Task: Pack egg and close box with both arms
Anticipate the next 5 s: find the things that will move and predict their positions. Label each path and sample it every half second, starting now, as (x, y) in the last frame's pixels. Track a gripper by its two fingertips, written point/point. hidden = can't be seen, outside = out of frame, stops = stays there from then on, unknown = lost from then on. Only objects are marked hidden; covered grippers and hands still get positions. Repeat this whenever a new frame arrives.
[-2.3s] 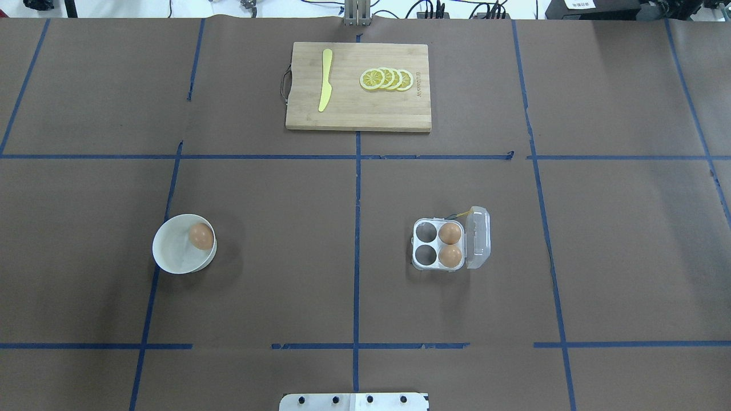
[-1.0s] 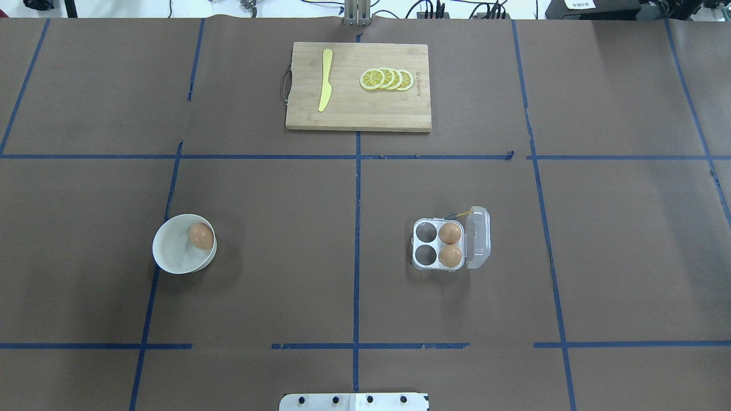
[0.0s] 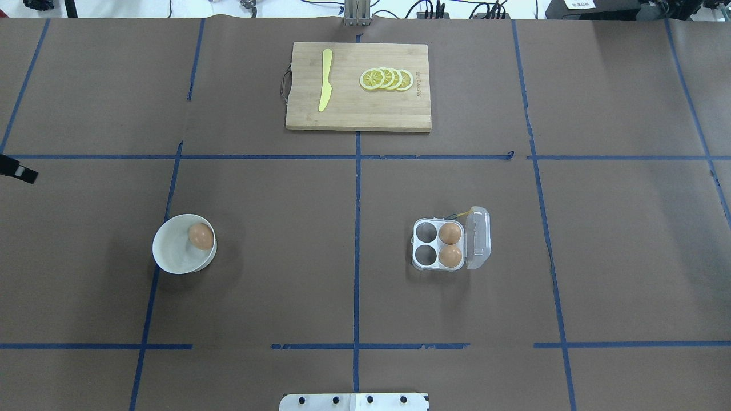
robot's left gripper: (5, 172)/(35, 180) (119, 223)/(154, 212) (171, 244)/(206, 224) (178, 244)/(207, 227) (181, 247)/(207, 232) (180, 249)/(206, 235) (182, 249)/(205, 237) (183, 251)/(206, 239) (185, 257)/(207, 246) (183, 253)/(205, 242) (179, 251)/(204, 239)

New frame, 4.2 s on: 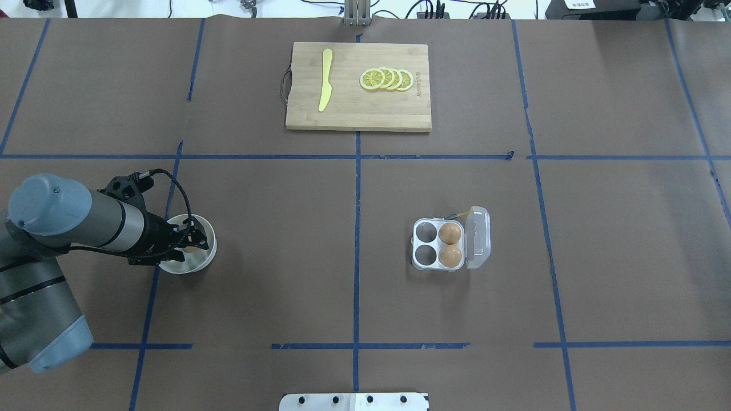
brown egg: (193, 244) (192, 243) (190, 242) (189, 241) (190, 238) (208, 229) (286, 219) (357, 220) (388, 225) (420, 230) (428, 232)
robot's left gripper: (184, 257)/(206, 246) (182, 252)/(204, 241) (177, 249)/(203, 237) (179, 246)/(201, 236) (182, 241)/(201, 233) (189, 235)/(210, 226) (277, 214)/(298, 205) (377, 226)/(398, 219) (417, 240)/(439, 233) (421, 241)/(443, 234) (410, 241)/(450, 229)

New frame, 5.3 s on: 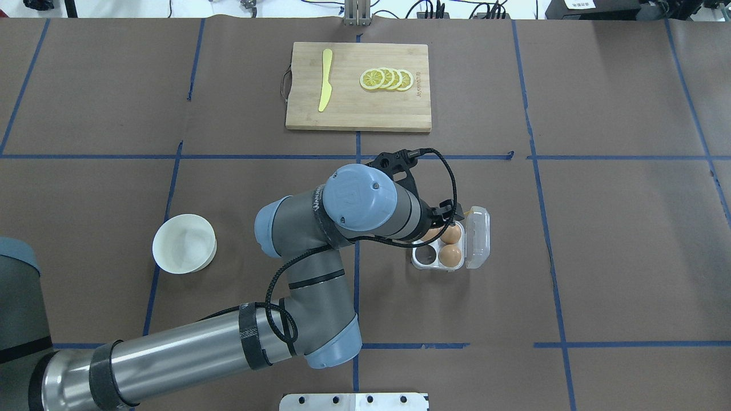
robot's left gripper: (409, 234)/(449, 222) (363, 203)/(404, 191) (259, 159)/(297, 154) (199, 130)/(236, 128) (188, 121)/(225, 120) (134, 130)/(171, 135) (30, 110)/(66, 125) outside outside outside outside
robot's right gripper: outside (707, 164)/outside (604, 179)/(645, 181) (480, 216)/(520, 224) (402, 204)/(447, 217) (472, 173)/(517, 186) (635, 142)/(682, 146) outside outside stops

